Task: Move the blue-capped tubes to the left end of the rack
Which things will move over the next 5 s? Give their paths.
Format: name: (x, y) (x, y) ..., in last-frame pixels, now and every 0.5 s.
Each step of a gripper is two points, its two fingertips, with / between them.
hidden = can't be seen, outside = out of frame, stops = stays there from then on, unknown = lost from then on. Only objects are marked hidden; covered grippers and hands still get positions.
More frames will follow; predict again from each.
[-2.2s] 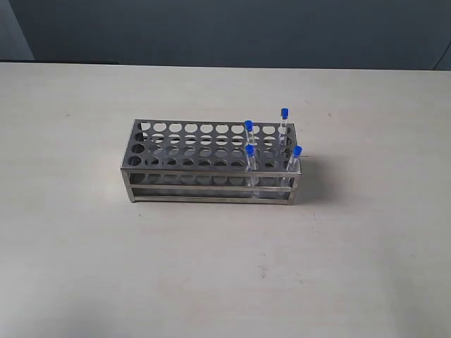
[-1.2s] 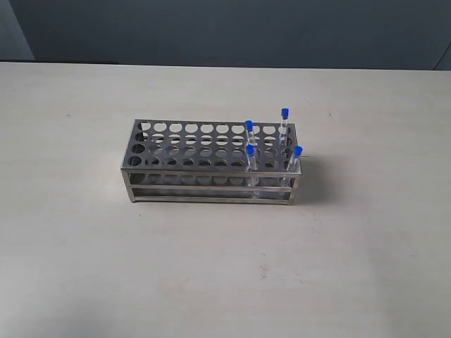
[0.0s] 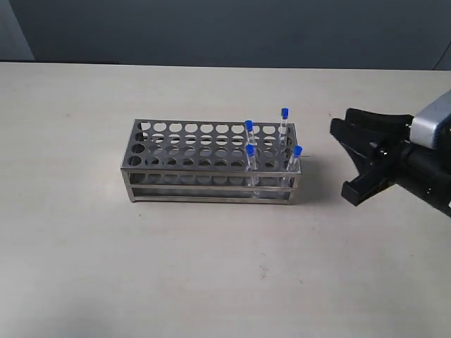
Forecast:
blue-capped clear tube: (290, 170) (290, 170) (288, 170) (288, 163) (251, 112) (204, 70) (158, 91) (137, 111) (143, 115) (146, 123) (147, 133)
robot's right gripper: (333, 122)/(349, 111) (277, 121)/(304, 103) (274, 147)/(297, 135) (276, 139)/(282, 136) (280, 86)/(287, 82) (170, 37)/(177, 31) (133, 62)/(139, 57) (109, 84)/(115, 79) (121, 85)/(127, 80) (124, 91)/(130, 86) (127, 112)/(132, 108)

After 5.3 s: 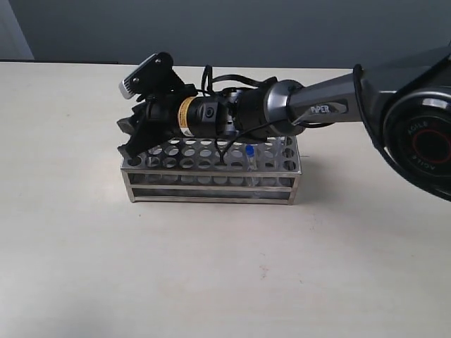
blue-capped clear tube: (282, 137) (282, 137) (282, 137) (282, 137) (282, 137) (282, 137) (282, 137) (275, 134) (228, 124) (182, 114) (144, 107)
robot's right gripper: (122, 125)/(137, 112) (143, 32)/(169, 11) (254, 63)/(283, 45) (277, 85)/(303, 72) (281, 96)/(305, 86) (274, 101)/(297, 90) (274, 112)/(296, 103) (279, 108)/(286, 105) (282, 59)/(290, 54) (184, 27)/(193, 20) (114, 74)/(121, 68)

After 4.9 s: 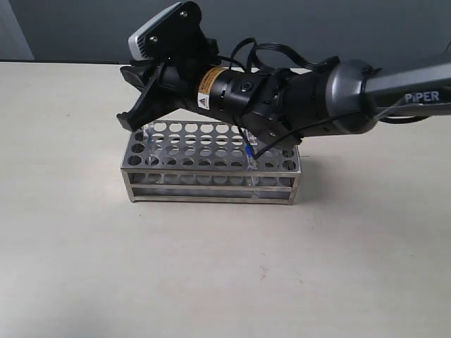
blue-capped clear tube: (145, 106) (139, 111) (134, 116) (132, 113) (131, 107) (132, 114) (135, 129) (139, 139) (141, 148) (142, 151) (142, 151)
robot's right gripper: (127, 71)/(134, 65) (111, 90)/(119, 83) (102, 90)/(109, 84) (109, 100)/(116, 94) (95, 75)/(103, 68) (98, 78)/(105, 72) (106, 97)/(113, 91) (114, 108)/(121, 103) (118, 121)/(125, 116) (103, 137)/(130, 116) (103, 76)/(134, 49)

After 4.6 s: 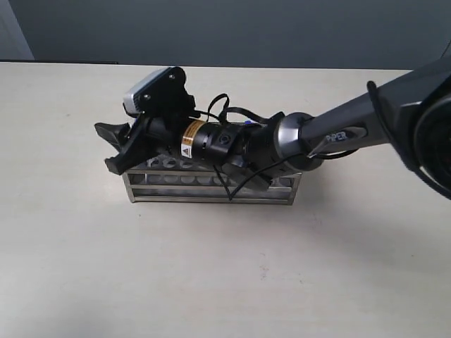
blue-capped clear tube: (252, 147) (252, 147) (252, 147) (252, 147) (252, 147) (252, 147) (252, 143) (253, 132) (253, 122) (229, 117) (166, 124)
robot's right gripper: (100, 130)/(127, 108) (110, 64)/(141, 34) (268, 81)/(300, 65) (256, 110)/(284, 96) (234, 107)/(259, 93) (232, 121)/(257, 107) (233, 117)/(255, 104) (238, 119)/(244, 116) (238, 107)/(244, 104) (194, 78)/(201, 74) (143, 83)/(150, 78)

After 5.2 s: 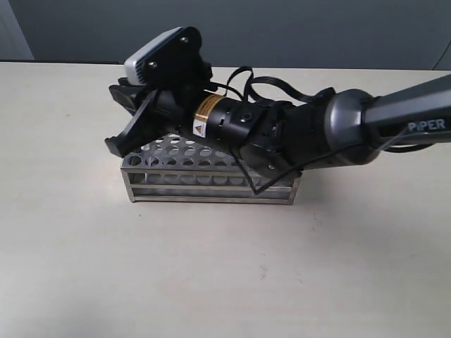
blue-capped clear tube: (141, 127) (128, 130) (132, 139) (135, 148) (138, 156) (141, 158) stops
robot's right gripper: (113, 91)/(121, 85) (98, 98)/(105, 92) (111, 112)/(118, 106) (111, 111)/(118, 106) (108, 129)/(127, 112) (98, 76)/(125, 55) (196, 36)/(228, 13) (231, 117)/(258, 96) (230, 142)/(255, 124) (234, 154)/(258, 138) (242, 148)/(267, 133)

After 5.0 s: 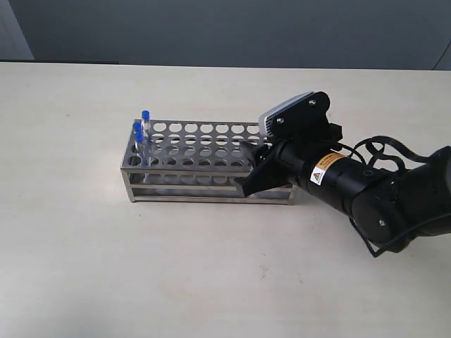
blue-capped clear tube: (253, 173) hidden hidden hidden (143, 141) (140, 141) (137, 151) (138, 164) stops
robot's right gripper: (242, 148)/(267, 133) (246, 149)/(262, 140) (225, 91)/(233, 86) (133, 84)/(142, 78) (121, 107)/(129, 101) (114, 101)/(122, 95) (109, 119)/(116, 113) (118, 138)/(125, 133) (112, 134)/(133, 116) (184, 69)/(185, 68) (291, 146)/(291, 146)

